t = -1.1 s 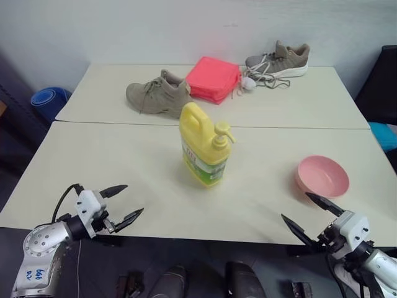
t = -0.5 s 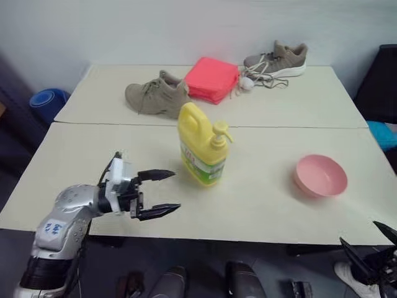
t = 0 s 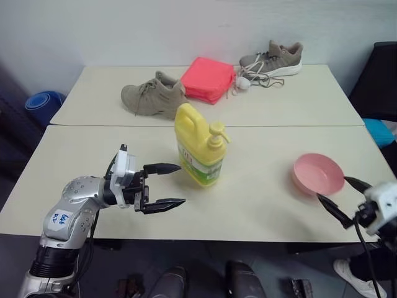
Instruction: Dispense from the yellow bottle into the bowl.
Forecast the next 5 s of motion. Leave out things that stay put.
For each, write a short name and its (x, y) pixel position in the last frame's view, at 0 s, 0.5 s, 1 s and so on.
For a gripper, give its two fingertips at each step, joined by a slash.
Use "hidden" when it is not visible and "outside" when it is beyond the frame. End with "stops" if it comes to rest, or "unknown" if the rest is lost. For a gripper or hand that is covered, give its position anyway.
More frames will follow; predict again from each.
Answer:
pink bowl: (321, 177) (323, 177) (311, 166) (278, 158) (262, 159) (263, 157) (263, 151) (263, 151) (276, 158) (319, 168) (321, 178)
left gripper: (181, 167)/(185, 200) (179, 171)/(184, 201) (167, 150)/(172, 173) (196, 123)/(199, 133) (232, 114)/(234, 117) (241, 113)/(242, 116) (242, 114)/(243, 117) (241, 116)/(242, 119) (225, 107)/(226, 110) (159, 108)/(162, 112) (125, 163)/(134, 175)
right gripper: (316, 193)/(344, 177) (301, 193)/(313, 183) (289, 185)/(296, 180) (262, 184)/(268, 177) (250, 189)/(255, 180) (251, 186)/(256, 177) (250, 178)/(255, 170) (249, 178)/(254, 169) (261, 181)/(266, 174) (300, 185)/(307, 179) (303, 189)/(316, 173)

